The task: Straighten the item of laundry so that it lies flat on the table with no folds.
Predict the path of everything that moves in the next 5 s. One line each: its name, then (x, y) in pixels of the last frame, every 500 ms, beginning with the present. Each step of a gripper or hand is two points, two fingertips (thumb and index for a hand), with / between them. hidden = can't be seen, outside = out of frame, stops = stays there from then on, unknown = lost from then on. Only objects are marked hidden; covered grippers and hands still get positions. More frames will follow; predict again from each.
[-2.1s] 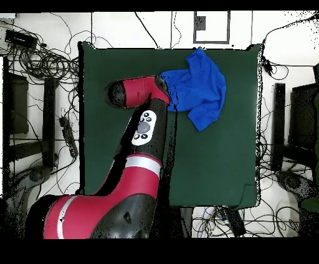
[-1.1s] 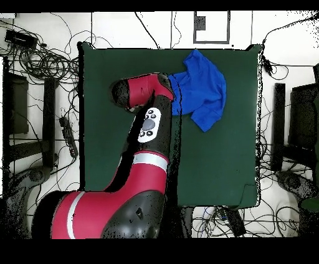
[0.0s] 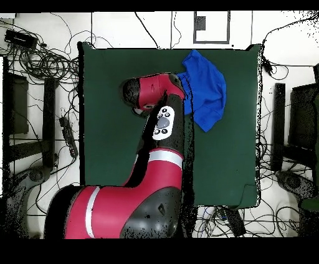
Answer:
blue T-shirt: (192, 92) (192, 92) (192, 92) (190, 93) (182, 101) (171, 114) (158, 127) (155, 132) stops
red and black robot hand: (158, 104)/(161, 115) (156, 105)/(160, 115) (154, 105)/(160, 114) (153, 106)/(158, 116) (148, 117)/(147, 128) (140, 132)/(139, 142) (127, 143)/(126, 154) (125, 146)/(124, 159) (124, 144)/(123, 158) (120, 138)/(119, 153) (107, 124)/(108, 139)
gripper: (162, 110)/(168, 116) (163, 108)/(166, 111) (164, 106)/(164, 106) (162, 108)/(162, 108) (154, 126)/(154, 126) (143, 140)/(143, 140) (126, 152)/(126, 152) (127, 153)/(127, 154) (126, 147)/(133, 150) (120, 141)/(128, 144) (94, 119)/(102, 123)

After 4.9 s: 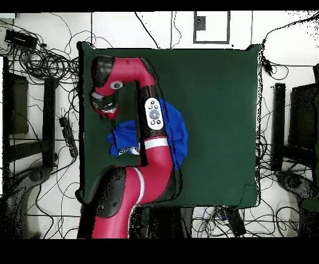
red and black robot hand: (113, 127)/(114, 142) (84, 112)/(82, 126) (56, 113)/(58, 128) (31, 122)/(35, 137) (66, 109)/(75, 120) (85, 104)/(94, 114) (95, 105)/(105, 113) (101, 108)/(111, 117) (105, 111)/(115, 120) (109, 108)/(120, 115) (115, 98)/(128, 104)
gripper: (103, 123)/(111, 127) (74, 113)/(82, 119) (58, 102)/(67, 109) (56, 89)/(65, 97) (71, 80)/(79, 87) (90, 82)/(98, 88) (99, 89)/(106, 95) (106, 97)/(113, 102) (112, 98)/(118, 103) (114, 99)/(120, 104) (121, 96)/(127, 102)

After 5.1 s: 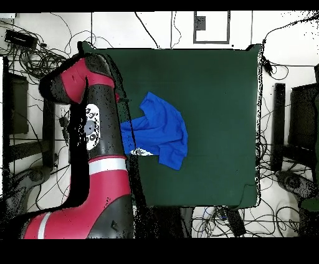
red and black robot hand: (117, 96)/(131, 101) (118, 87)/(131, 92) (131, 85)/(144, 89) (141, 86)/(154, 90) (151, 90)/(164, 94) (164, 94)/(176, 101) (169, 100)/(179, 110) (163, 103)/(172, 114) (160, 103)/(168, 114) stops
gripper: (121, 93)/(128, 98) (125, 82)/(132, 88) (135, 73)/(143, 80) (146, 74)/(153, 80) (157, 82)/(164, 88) (177, 89)/(183, 96) (176, 99)/(181, 106) (163, 101)/(169, 108) (155, 100)/(161, 107) (155, 100)/(160, 107) (155, 101)/(155, 102)

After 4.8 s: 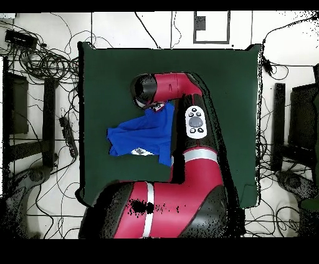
blue T-shirt: (153, 133) (152, 131) (152, 130) (158, 114) (166, 96) (168, 92) stops
red and black robot hand: (161, 104)/(169, 113) (160, 100)/(167, 109) (155, 96)/(163, 101) (158, 78)/(167, 80) (167, 61)/(175, 61) (171, 61)/(180, 60) (173, 62)/(182, 61) (171, 63)/(181, 63) (166, 65)/(177, 68) (163, 66)/(174, 69) (162, 63)/(173, 66)
gripper: (155, 100)/(160, 108) (155, 101)/(155, 101) (155, 100)/(155, 100) (160, 90)/(160, 90) (174, 66)/(174, 66) (180, 61)/(180, 61) (182, 63)/(189, 68) (181, 64)/(188, 69) (174, 68)/(181, 74) (168, 72)/(175, 78) (166, 71)/(173, 77)

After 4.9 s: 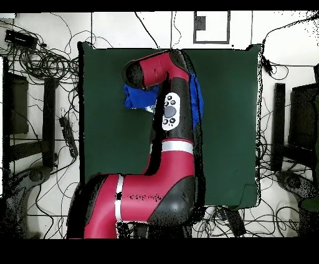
red and black robot hand: (162, 64)/(173, 66) (162, 60)/(173, 59) (163, 57)/(174, 55) (162, 54)/(171, 52) (161, 51)/(169, 48) (173, 50)/(181, 46) (188, 51)/(197, 47) (185, 48)/(192, 42) (164, 39)/(170, 29) (169, 45)/(179, 36) (174, 65)/(183, 68)
gripper: (166, 71)/(173, 76) (166, 64)/(174, 69) (168, 56)/(176, 61) (169, 55)/(176, 59) (172, 51)/(180, 54) (182, 50)/(190, 54) (203, 51)/(211, 55) (200, 45)/(209, 48) (178, 25)/(186, 24) (168, 34)/(177, 37) (173, 67)/(180, 73)

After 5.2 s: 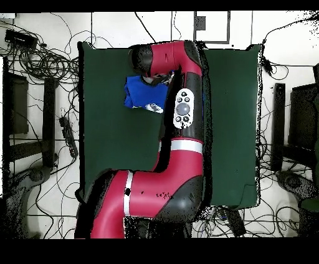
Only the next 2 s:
red and black robot hand: (174, 75)/(183, 85) (158, 96)/(162, 108) (146, 108)/(147, 120) (143, 108)/(145, 119) (145, 102)/(151, 111)
gripper: (168, 78)/(175, 83) (148, 108)/(154, 113) (137, 114)/(144, 119) (134, 110)/(141, 115) (132, 101)/(140, 106)

